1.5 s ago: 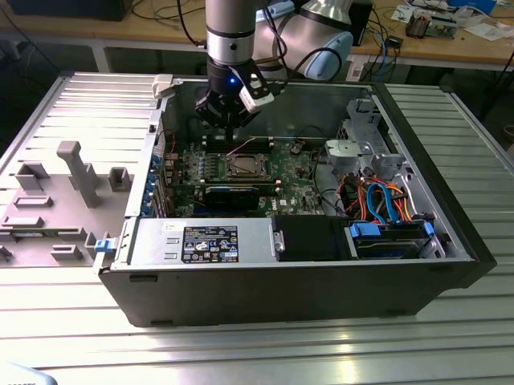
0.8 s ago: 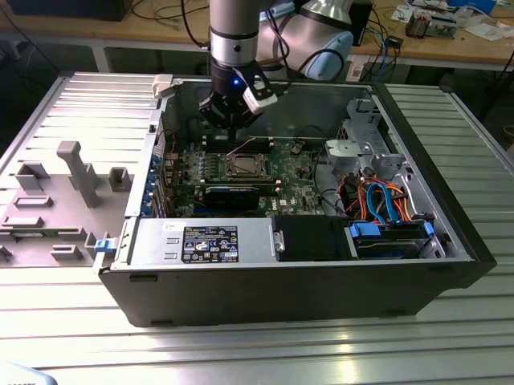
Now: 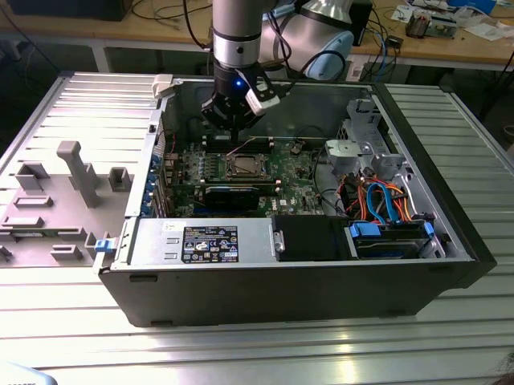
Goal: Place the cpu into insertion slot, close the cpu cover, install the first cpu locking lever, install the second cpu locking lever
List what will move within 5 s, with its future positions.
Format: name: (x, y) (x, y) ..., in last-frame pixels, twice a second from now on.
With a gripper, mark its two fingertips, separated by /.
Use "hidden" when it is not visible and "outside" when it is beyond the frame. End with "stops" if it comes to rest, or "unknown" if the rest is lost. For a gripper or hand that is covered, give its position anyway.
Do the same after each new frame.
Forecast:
gripper: (234, 144)/(233, 144) (234, 144)/(234, 144) (235, 144)/(235, 144) (237, 145)/(236, 145) (238, 145)/(237, 145) (238, 145)/(238, 145) (239, 146)/(239, 146) (239, 146)/(239, 146) (239, 146)/(239, 147) (242, 147)/(242, 147) (243, 150)/(242, 150)

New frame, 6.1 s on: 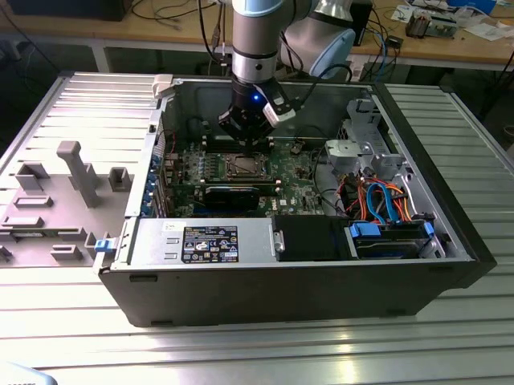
gripper: (248, 153)/(248, 153) (249, 154)/(249, 154) (251, 155)/(251, 155) (253, 155)/(252, 155) (253, 154)/(252, 154) (253, 152)/(253, 152) (253, 155)/(253, 155) (254, 161)/(254, 161) (254, 166)/(254, 166) stops

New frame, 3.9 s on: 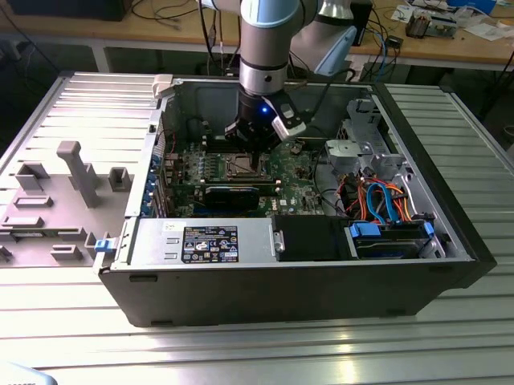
gripper: (254, 165)/(254, 165) (254, 167)/(254, 168) (255, 168)/(254, 168) (255, 167)/(255, 167) (256, 158)/(256, 158) (256, 157)/(256, 157) (256, 158)/(256, 158) (256, 159)/(256, 159) (256, 160)/(256, 160) (256, 157)/(256, 157) (256, 152)/(256, 152)

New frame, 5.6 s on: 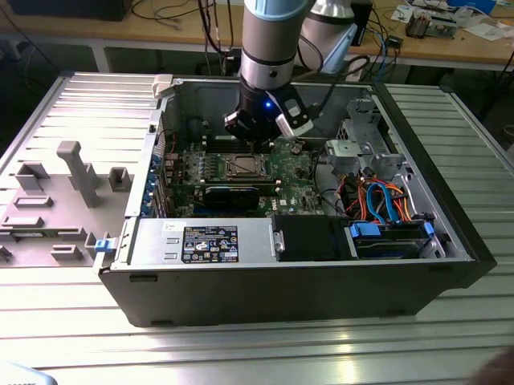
gripper: (256, 152)/(256, 152) (256, 156)/(256, 156) (257, 159)/(256, 159) (257, 162)/(256, 162) (256, 164)/(256, 164) (256, 166)/(255, 166) (253, 167)/(253, 168) (250, 169)/(249, 169) (248, 170)/(247, 170) stops

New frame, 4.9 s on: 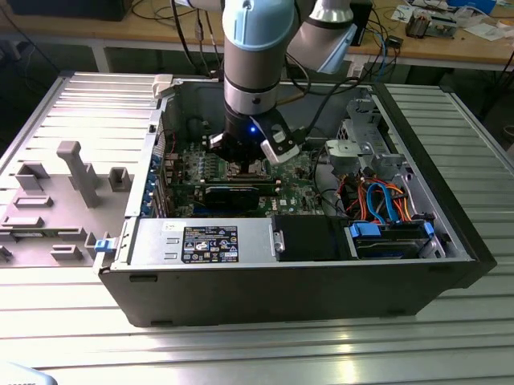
gripper: (245, 171)/(244, 171) (242, 171)/(242, 171) (238, 172)/(237, 172) (231, 175)/(230, 175) stops

